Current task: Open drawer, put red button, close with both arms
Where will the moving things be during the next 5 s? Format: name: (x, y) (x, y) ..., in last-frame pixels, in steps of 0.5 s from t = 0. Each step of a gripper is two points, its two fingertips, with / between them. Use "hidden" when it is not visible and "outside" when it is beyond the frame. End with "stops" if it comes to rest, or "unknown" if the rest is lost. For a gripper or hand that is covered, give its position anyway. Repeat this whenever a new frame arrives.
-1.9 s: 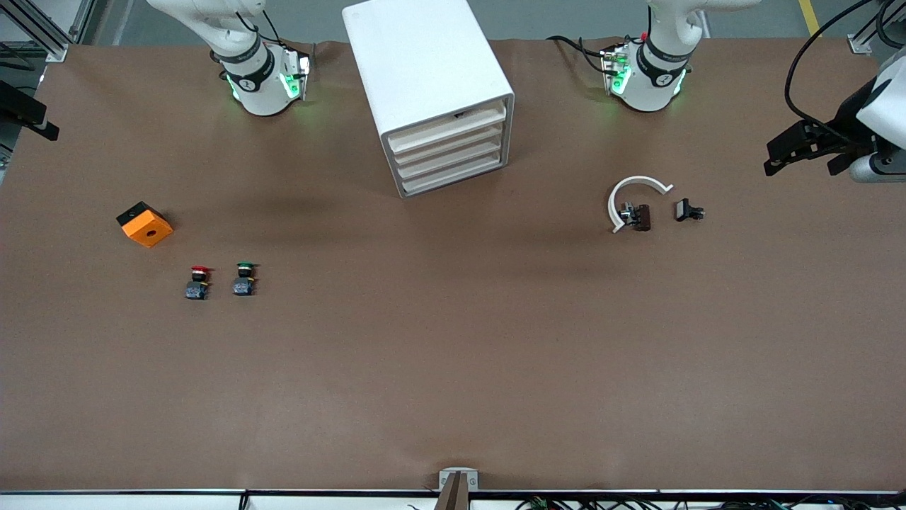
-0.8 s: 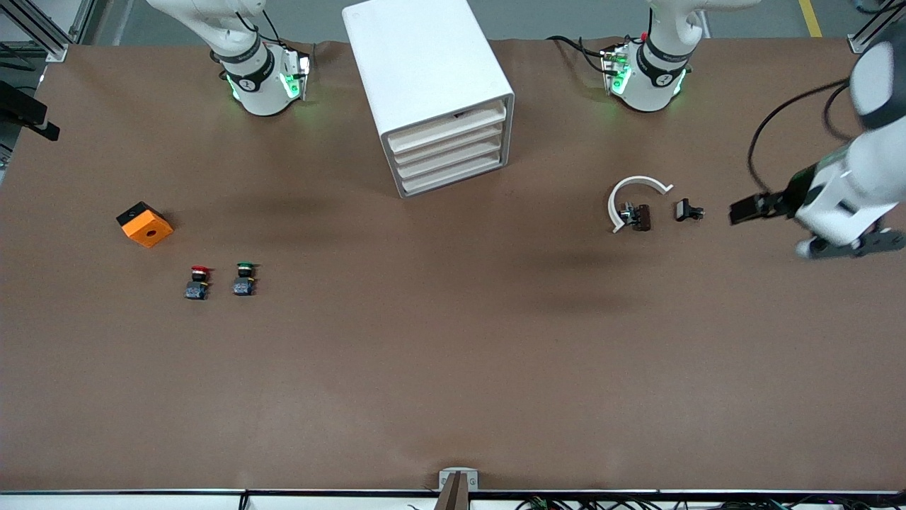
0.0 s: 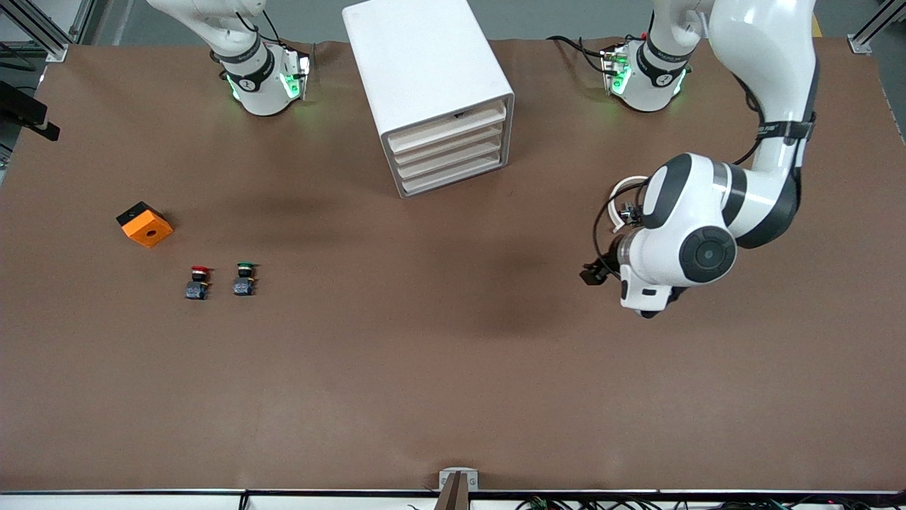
red push button: (198, 283) (198, 283) (198, 283) (198, 283) (198, 283) (198, 283) (198, 283) (198, 283) (198, 283) (198, 283) (217, 272)
white cabinet drawer: (437, 116) (437, 116) (437, 116) (437, 116) (437, 116) (439, 120) (446, 135) (453, 150) (458, 161) stops
robot's left gripper: (590, 267)/(623, 239) (537, 247)/(557, 210) (502, 195)/(512, 163) (492, 164)/(497, 135) (485, 138)/(488, 120) (484, 125)/(485, 121) (487, 129)/(488, 126) (501, 153)/(501, 150) (510, 171)/(511, 166) (515, 185)/(518, 168) (519, 213)/(530, 181)
robot's right gripper: outside/(56, 135) outside/(55, 135) outside/(55, 135) (4, 150)/(61, 148) (30, 212)/(81, 209) (52, 248)/(100, 247) (117, 275)/(158, 278) (150, 287)/(187, 292) (171, 292)/(206, 297) (178, 292)/(208, 296) (188, 291)/(203, 293)

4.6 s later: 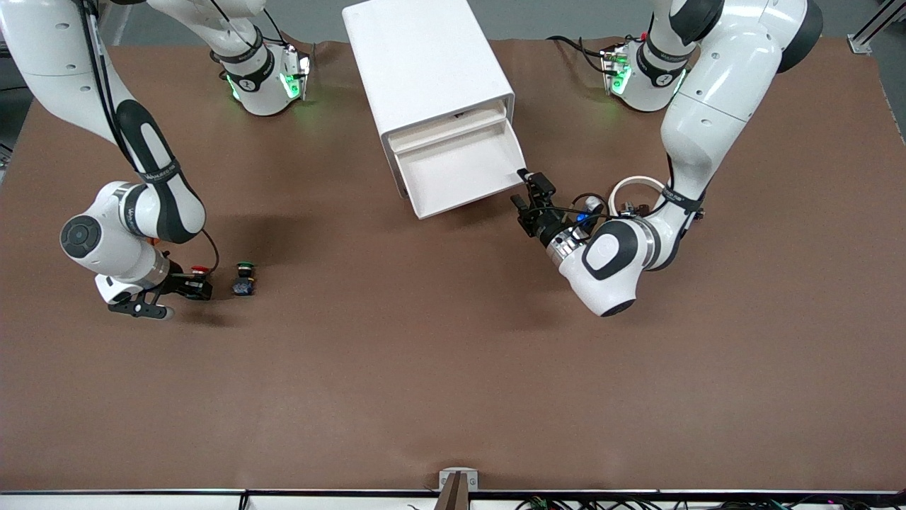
red push button: (198, 283) (225, 267) (252, 252) (284, 233) (351, 197) (417, 160) (451, 154) (472, 159) (490, 163) stops
robot's left gripper: (514, 192)/(520, 169) (521, 217)/(535, 184) (535, 226)/(560, 195) (545, 267)/(572, 239) (543, 289)/(572, 262) (533, 287)/(569, 266) (517, 272)/(554, 256) (518, 263)/(555, 248) (519, 263)/(555, 247) (519, 264)/(556, 248) (510, 257)/(547, 243)
robot's right gripper: (183, 292)/(205, 296) (188, 287)/(203, 290) (201, 271)/(216, 277) (276, 235)/(291, 245) (348, 185)/(362, 198) (408, 157)/(421, 169) (439, 159)/(451, 172) (466, 160)/(478, 172) (476, 165)/(488, 177) (471, 162)/(494, 184) (430, 162)/(462, 190)

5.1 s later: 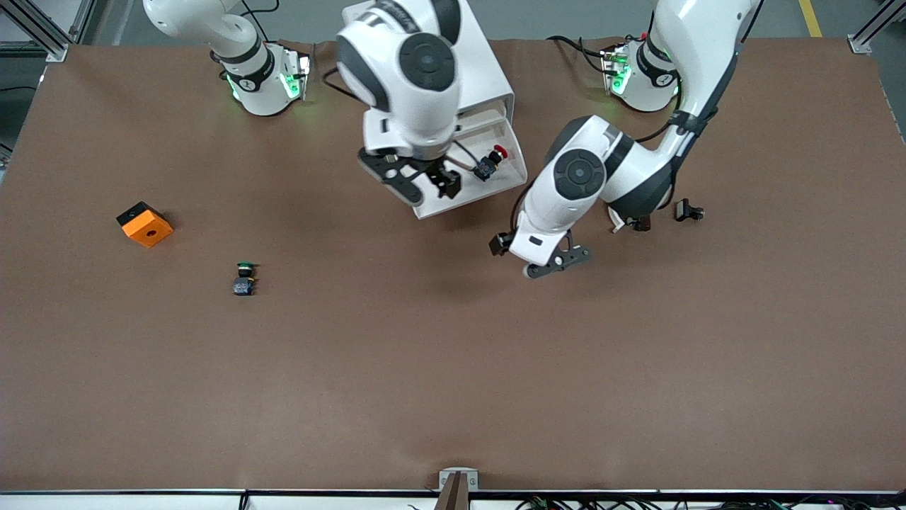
white cabinet drawer: (460, 167) (460, 167) (456, 158) (448, 141) (443, 129) (441, 124) (438, 118) stops
robot's left gripper: (500, 248)/(538, 235) (477, 220)/(514, 208) (460, 200)/(497, 188) (449, 186)/(484, 174) (440, 176)/(474, 161) (433, 164)/(466, 149) (433, 162)/(465, 147) (432, 163)/(465, 147) (441, 166)/(475, 149) (478, 208)/(512, 186) (556, 246)/(592, 222)
robot's right gripper: (402, 165)/(437, 193) (258, 181)/(304, 204) (99, 208)/(151, 217) (45, 203)/(100, 211) (8, 180)/(65, 191) outside/(42, 172) outside/(59, 159) (6, 134)/(64, 140) (1, 124)/(60, 128) (10, 127)/(69, 131) (12, 126)/(70, 130)

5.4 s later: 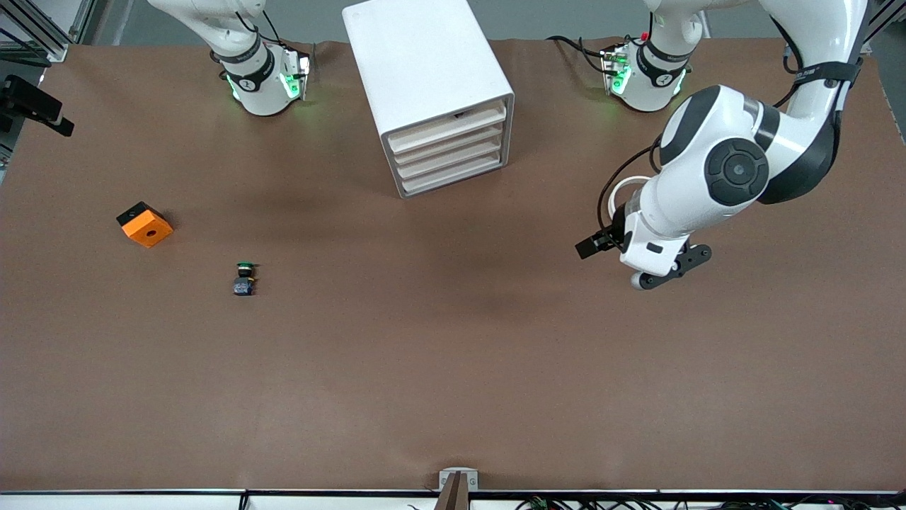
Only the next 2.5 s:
robot's left gripper: (585, 250)/(625, 230) (655, 233)/(703, 221) (758, 172)/(809, 170) (774, 180)/(825, 177) (775, 177)/(828, 173) (782, 171)/(840, 166)

